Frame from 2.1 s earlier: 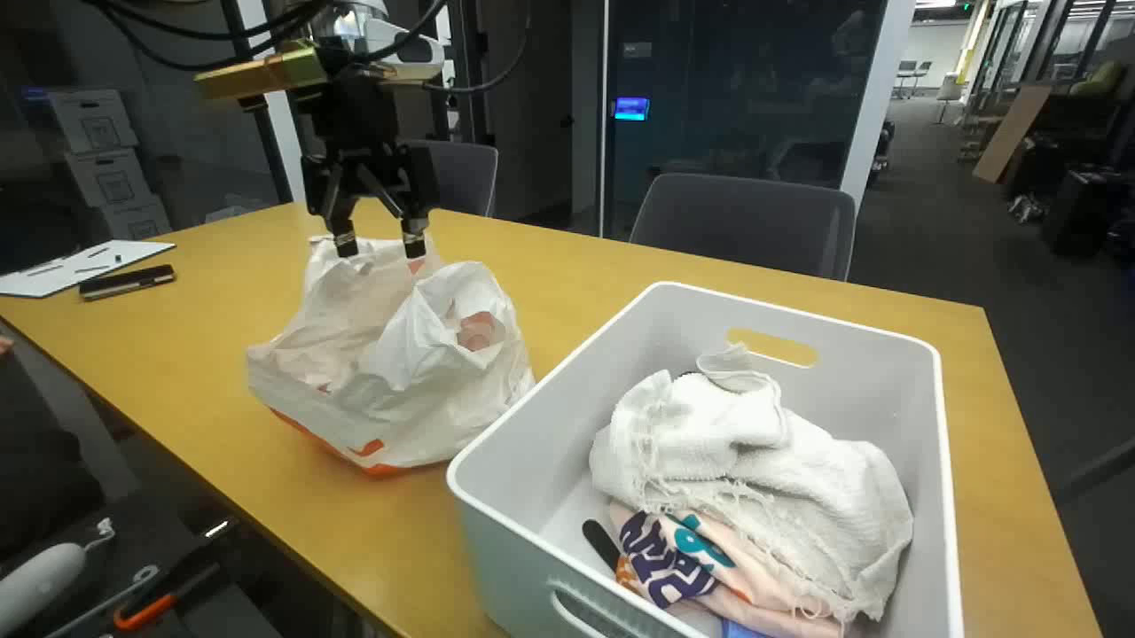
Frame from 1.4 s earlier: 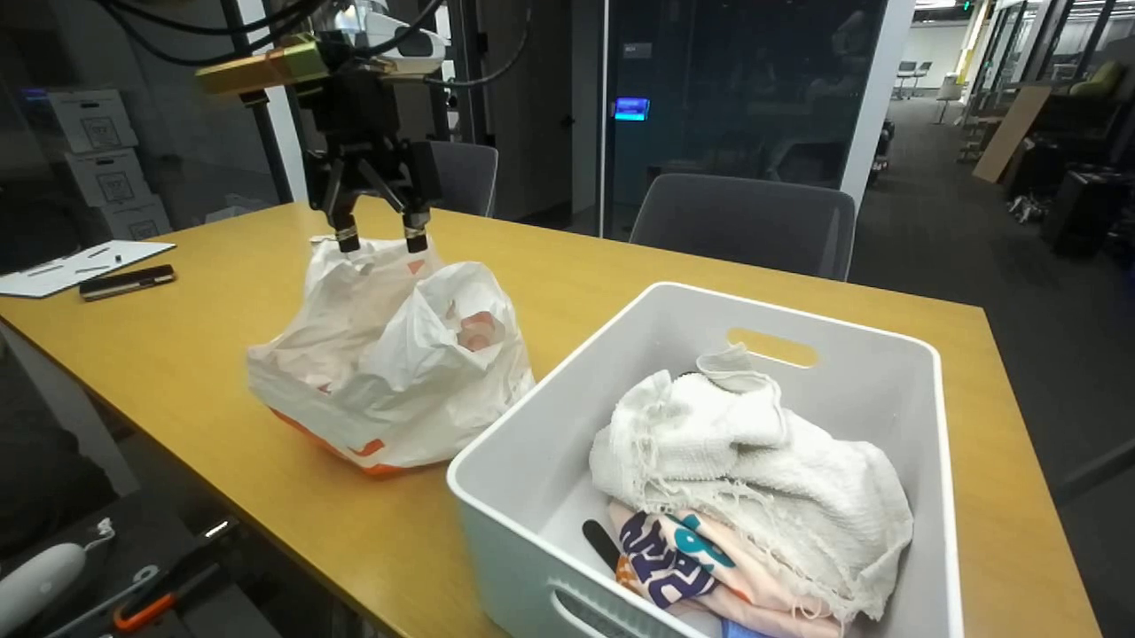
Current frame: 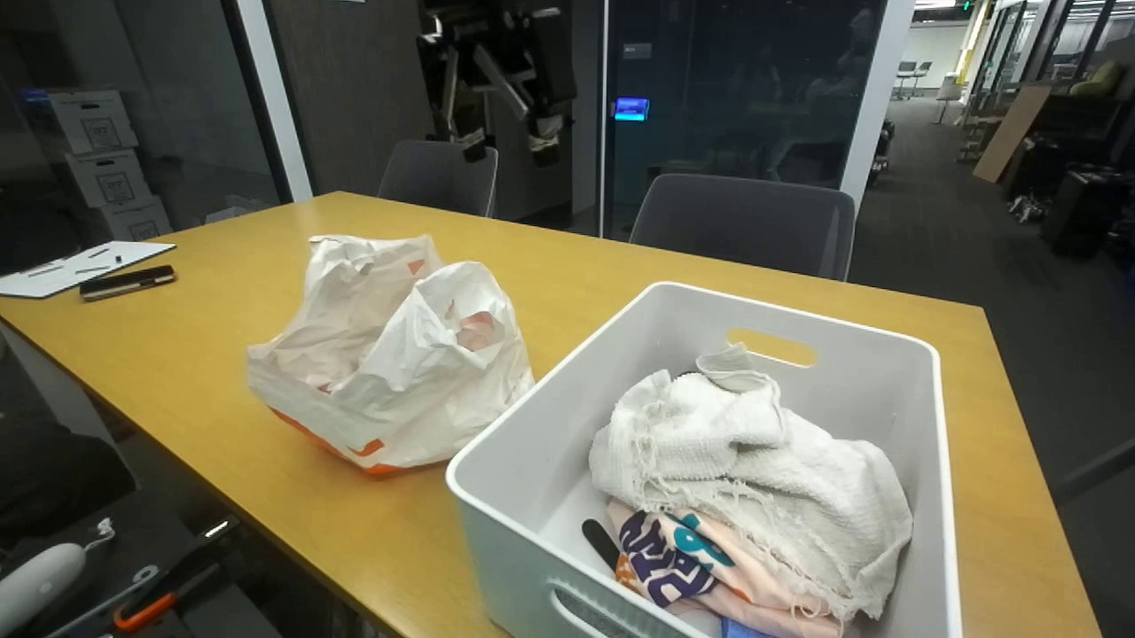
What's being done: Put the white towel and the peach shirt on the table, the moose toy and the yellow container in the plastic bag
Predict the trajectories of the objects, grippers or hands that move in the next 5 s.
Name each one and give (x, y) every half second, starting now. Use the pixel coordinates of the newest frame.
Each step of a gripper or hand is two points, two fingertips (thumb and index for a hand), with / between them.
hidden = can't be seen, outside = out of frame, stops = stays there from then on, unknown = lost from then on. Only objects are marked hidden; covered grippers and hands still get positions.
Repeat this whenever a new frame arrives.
white towel: (763, 470) (763, 470) (763, 470) (763, 470) (763, 470) (763, 475) (771, 486) (783, 494) (816, 470) (807, 335) (818, 183)
peach printed shirt: (729, 549) (729, 549) (729, 549) (729, 549) (729, 549) (729, 549) (740, 552) (758, 556) (780, 553) (780, 486) (799, 383)
white plastic bin: (720, 491) (720, 491) (720, 491) (720, 491) (720, 491) (720, 491) (730, 493) (744, 496) (768, 500) stops
gripper: (548, 164)/(481, 161) (684, 232)/(613, 213) (752, 371)/(682, 326) (768, 425)/(702, 369) (765, 445)/(701, 387) (801, 503)/(733, 440) (809, 521)/(760, 477) (802, 507)/(787, 493) (831, 460)/(817, 448) (810, 304)/(793, 297) (813, 140)/(795, 140)

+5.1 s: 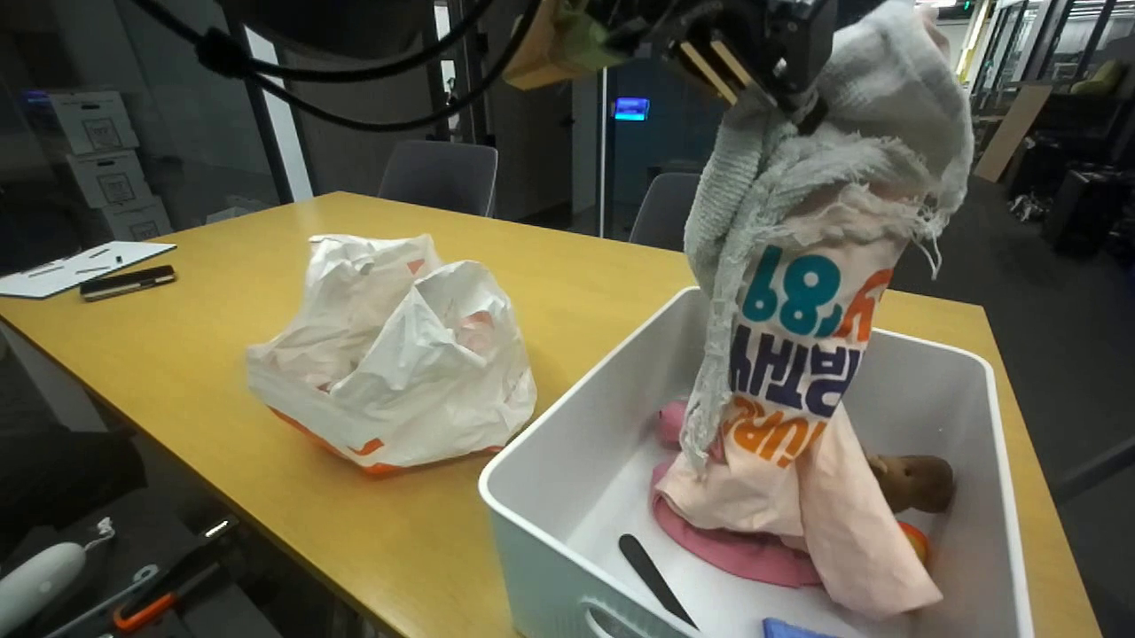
white towel: (819, 163) (763, 63) (683, 37) (601, 16) (546, 13) (565, 61) (587, 112) (620, 181) (631, 260) (633, 324) (633, 324)
peach printed shirt: (802, 369) (778, 269) (715, 217) (648, 169) (600, 143) (604, 180) (608, 220) (629, 266) (621, 319) (599, 367) (599, 367)
human hand: outside outside outside outside outside outside outside (4, 190)/(18, 211) (3, 203)/(15, 228) (2, 218)/(11, 248) outside
gripper: (811, 121)/(793, 122) (768, 5)/(752, 11) outside outside outside outside (594, 29)/(585, 35) (633, 121)/(623, 126) (648, 159)/(630, 164) (688, 166)/(635, 175) (792, 199)/(723, 192)

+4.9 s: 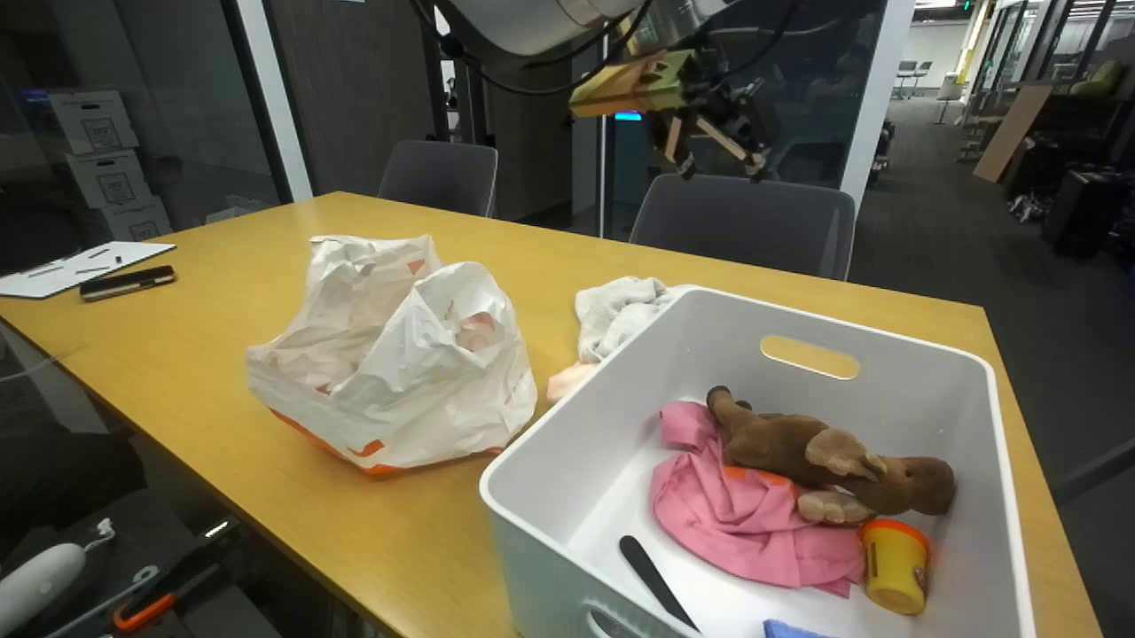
brown moose toy: (828, 461) (828, 461) (828, 461) (828, 461) (826, 461) (819, 460) (826, 442) (826, 365) (779, 249) (685, 167) (577, 152)
gripper: (759, 177)/(694, 177) (858, 300)/(783, 267) (848, 396)/(784, 340) (863, 484)/(799, 415) (895, 502)/(840, 447) (883, 489)/(868, 474) (882, 467)/(875, 460) (872, 341)/(865, 337) (847, 165)/(840, 164) (689, 89)/(684, 90) (576, 85)/(573, 86)

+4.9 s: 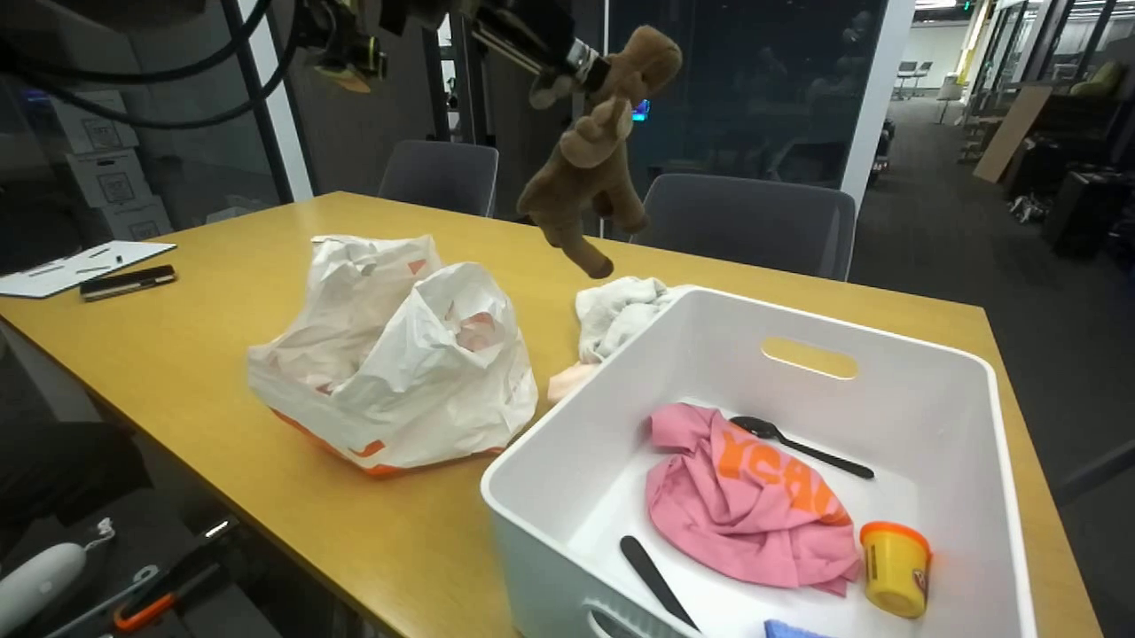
brown moose toy: (594, 152) (530, 152) (477, 151) (432, 194) (387, 238) (399, 288) (450, 342) stops
gripper: (602, 75)/(599, 76) (543, 72)/(539, 74) (489, 76)/(484, 77) (451, 172)/(445, 172) (397, 179)/(391, 178) (436, 231)/(422, 230) (480, 231)/(425, 226) (575, 239)/(506, 222) (668, 270)/(598, 236) (660, 275)/(591, 241) (707, 257)/(635, 223)

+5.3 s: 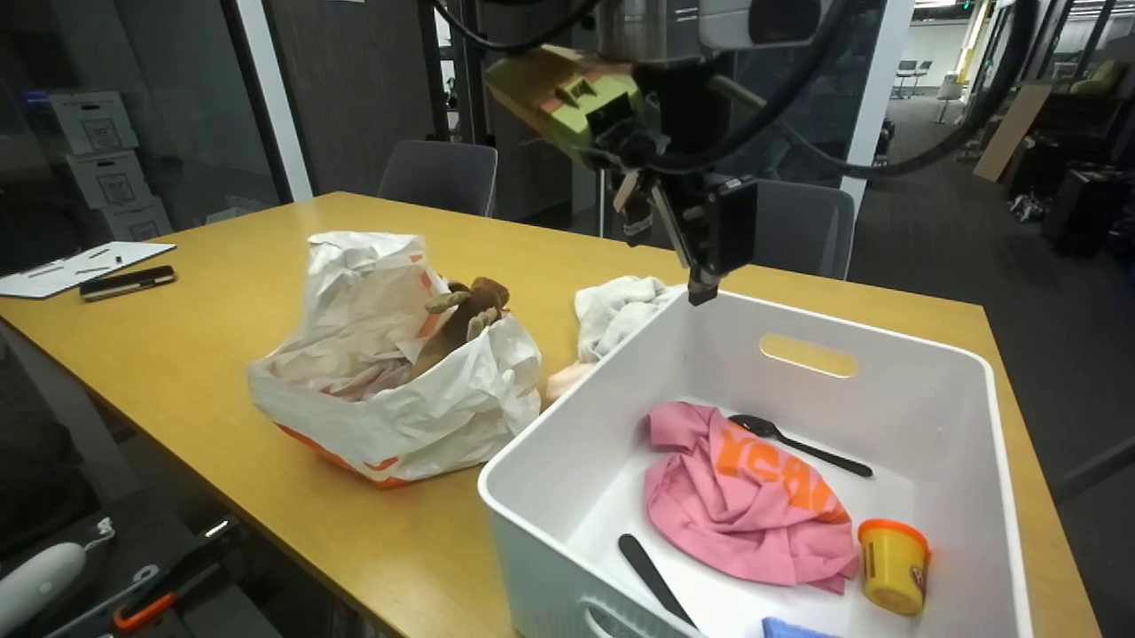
yellow container with orange lid: (896, 565) (896, 565) (896, 565) (896, 565) (896, 565) (896, 565) (897, 566) (899, 569) (901, 569) (910, 568) (924, 538)
white plastic bin: (768, 500) (768, 500) (768, 500) (768, 500) (768, 500) (768, 500) (770, 500) (775, 502) (777, 502) (786, 506) (798, 509)
pink shirt with orange lettering: (747, 502) (747, 502) (747, 502) (747, 502) (747, 502) (747, 502) (748, 503) (752, 505) (754, 506) (761, 509) (770, 512)
gripper: (704, 299)/(642, 247) (699, 306)/(641, 253) (782, 381)/(720, 310) (825, 416)/(785, 333) (851, 502)/(828, 409) (877, 541)/(856, 448) (916, 606)/(897, 509) (926, 616)/(910, 519) (893, 608)/(879, 517) (902, 621)/(888, 551) (931, 604)/(912, 541)

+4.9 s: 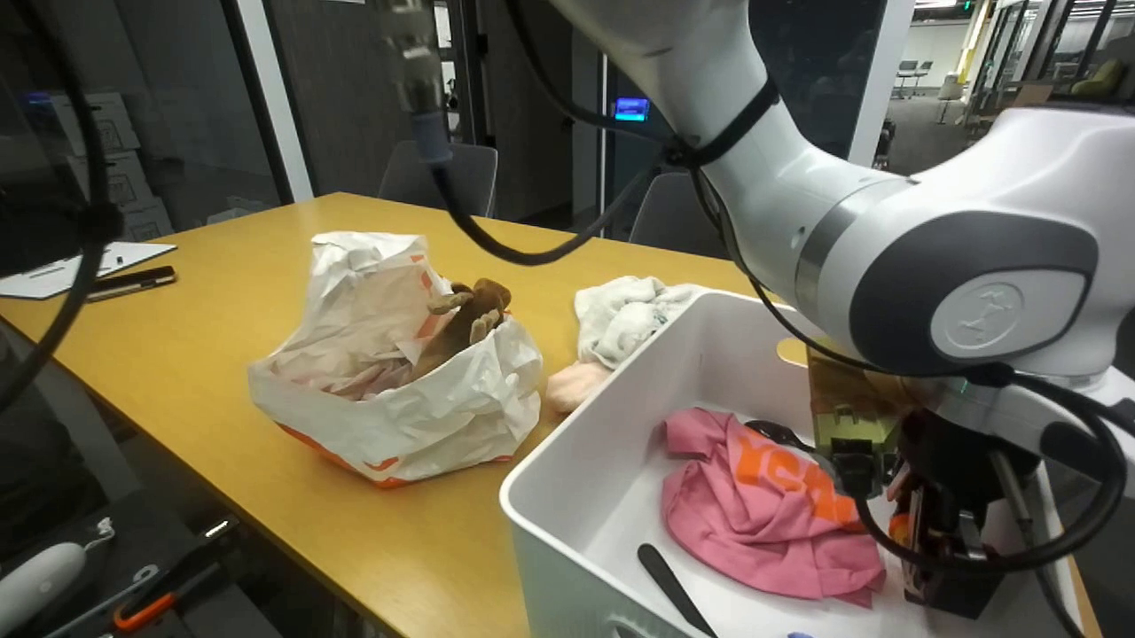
brown moose toy: (450, 342) (450, 342) (450, 342) (450, 342) (450, 345) (450, 348) (457, 352) (466, 356) stops
yellow container with orange lid: (924, 556) (927, 419) (780, 293) (608, 251) (528, 284) (473, 334) (472, 373) (500, 406) (516, 425) stops
gripper: (923, 611)/(906, 549) (950, 488)/(916, 425) (815, 340)/(770, 301) (629, 283)/(590, 261) (501, 308)/(466, 285) (469, 370)/(439, 341) (505, 366)/(467, 321) (590, 354)/(552, 300) (597, 331)/(562, 280) (709, 332)/(676, 270) (763, 377)/(729, 305)

